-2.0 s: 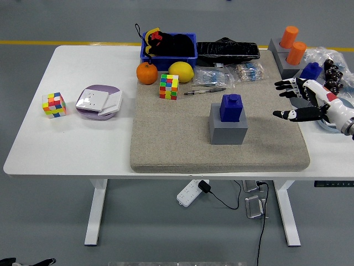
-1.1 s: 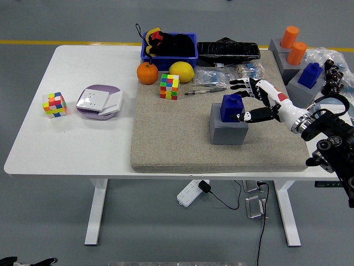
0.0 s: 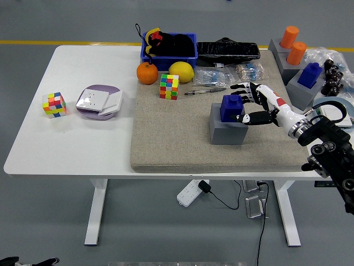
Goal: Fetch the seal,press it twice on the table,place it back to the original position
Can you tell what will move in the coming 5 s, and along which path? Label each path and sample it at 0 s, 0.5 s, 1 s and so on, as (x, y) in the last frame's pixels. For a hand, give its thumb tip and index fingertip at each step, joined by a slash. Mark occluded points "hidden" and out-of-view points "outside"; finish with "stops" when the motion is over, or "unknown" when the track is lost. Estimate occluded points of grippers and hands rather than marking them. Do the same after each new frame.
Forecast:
blue square seal: (231, 109) (232, 110) (231, 106) (241, 90) (269, 85) (282, 104) (277, 120) (272, 127) (271, 124) (258, 100) (238, 93)
right robot hand: (231, 117)/(231, 87) (228, 119)/(228, 93) (228, 112)/(228, 89) (238, 97)/(239, 72) (266, 93)/(268, 67) (280, 111)/(282, 88) (273, 125)/(277, 104) (270, 132)/(274, 111) (269, 130)/(272, 108) (255, 107)/(259, 83) (235, 100)/(237, 75)

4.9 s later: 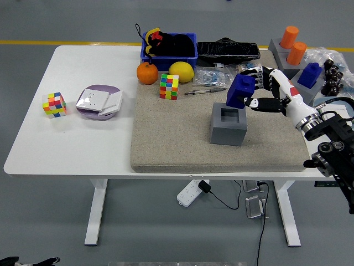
blue square seal: (241, 91) (229, 99) (230, 104) (231, 106) (231, 107) stops
right robot hand: (237, 98)/(241, 74) (227, 105)/(227, 81) (228, 110)/(227, 87) (229, 112)/(228, 89) (229, 113)/(228, 90) (230, 113)/(229, 91) (231, 114)/(229, 91) (230, 116)/(228, 94) (229, 118)/(228, 93) (229, 119)/(228, 88) (234, 118)/(234, 86)

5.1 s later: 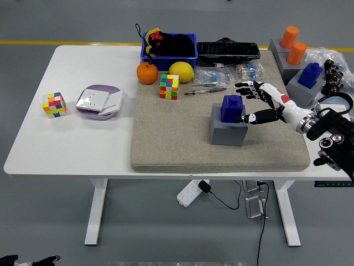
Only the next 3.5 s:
right robot hand: (235, 118)/(235, 85) (272, 115)/(280, 87) (318, 117)/(334, 93) outside outside outside outside outside

